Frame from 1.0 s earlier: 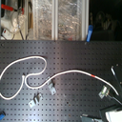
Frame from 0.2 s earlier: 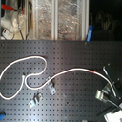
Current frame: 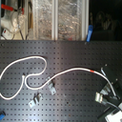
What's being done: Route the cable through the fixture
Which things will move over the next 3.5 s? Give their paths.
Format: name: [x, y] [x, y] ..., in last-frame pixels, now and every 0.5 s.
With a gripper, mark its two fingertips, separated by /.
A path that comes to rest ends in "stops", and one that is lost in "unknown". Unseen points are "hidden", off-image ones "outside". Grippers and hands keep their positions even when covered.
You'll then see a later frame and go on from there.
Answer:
white cable with red band: [45, 77] [45, 77] [45, 76] [44, 75] [44, 74] [43, 73] [43, 72] [42, 71]
robot's right gripper: [112, 97]/[113, 96] [112, 94]/[113, 93] [111, 91]/[112, 90] [107, 86]/[108, 86] [103, 85]/[104, 84] [101, 82]/[102, 82] [100, 81]/[101, 80] [97, 79]/[98, 78]

